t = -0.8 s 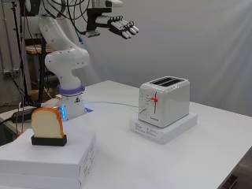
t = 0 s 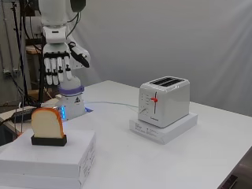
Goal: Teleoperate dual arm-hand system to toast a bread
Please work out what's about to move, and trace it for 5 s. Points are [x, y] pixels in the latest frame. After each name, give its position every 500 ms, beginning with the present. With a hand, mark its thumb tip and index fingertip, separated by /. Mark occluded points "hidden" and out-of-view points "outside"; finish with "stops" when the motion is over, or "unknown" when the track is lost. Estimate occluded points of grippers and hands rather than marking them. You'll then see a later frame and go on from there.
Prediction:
slice of bread: [48, 125] [48, 125] [48, 125] [53, 119] [101, 92] [162, 68] [180, 65] [176, 69] [173, 71] [172, 71] [171, 75]
five-fingered robot hand: [88, 66]/[70, 80] [79, 86]/[61, 105] [69, 104]/[51, 127] [56, 106]/[45, 120] [100, 80]/[101, 80] [163, 57]/[167, 52] [182, 54]/[187, 49] [178, 58]/[183, 53] [174, 58]/[180, 54] [173, 57]/[179, 53] [168, 64]/[174, 63]

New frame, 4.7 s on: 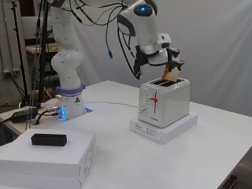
slice of bread: [172, 72] [171, 76] [170, 80] [169, 83] [169, 83] [169, 83] [170, 83] [171, 82] [172, 81] [172, 84] [172, 91]
five-fingered robot hand: [174, 57]/[179, 53] [165, 68]/[171, 70] [156, 79]/[163, 87] [151, 89]/[158, 103] [160, 97]/[171, 112] [156, 95]/[168, 108] [152, 93]/[158, 107] [153, 88]/[158, 99] [163, 95]/[174, 108] [158, 100]/[167, 118] [164, 103]/[172, 120]

